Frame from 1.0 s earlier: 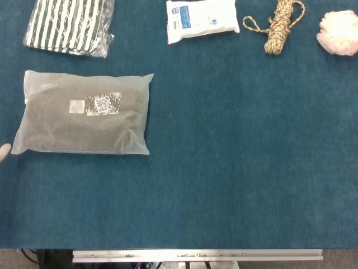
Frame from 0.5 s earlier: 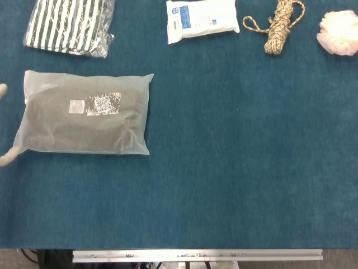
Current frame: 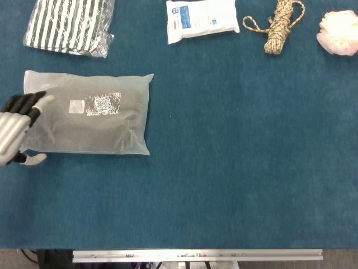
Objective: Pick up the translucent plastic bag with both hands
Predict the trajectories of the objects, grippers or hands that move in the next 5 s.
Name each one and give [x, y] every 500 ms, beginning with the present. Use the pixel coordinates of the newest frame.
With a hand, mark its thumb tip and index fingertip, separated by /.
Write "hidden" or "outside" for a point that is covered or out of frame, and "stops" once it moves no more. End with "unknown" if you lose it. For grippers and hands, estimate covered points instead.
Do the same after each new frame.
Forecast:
translucent plastic bag: [85, 113] [85, 113] [84, 113] [85, 113] [91, 114] [100, 118] [120, 121] [143, 127] [156, 129] [151, 132] [166, 129]
left robot hand: [45, 156]/[53, 98] [52, 144]/[63, 91] [52, 141]/[60, 92] [58, 136]/[61, 99] [69, 129]/[61, 109] [82, 126]/[69, 110] [101, 126]/[87, 107] [123, 127]/[110, 105] [138, 128]/[125, 105] [139, 132]/[129, 110] [119, 133]/[138, 98]
right robot hand: outside outside outside outside outside [351, 130]/[351, 62] [328, 131]/[322, 67] [276, 139]/[256, 85] [230, 134]/[206, 87] [193, 126]/[169, 89] [213, 123]/[198, 98]

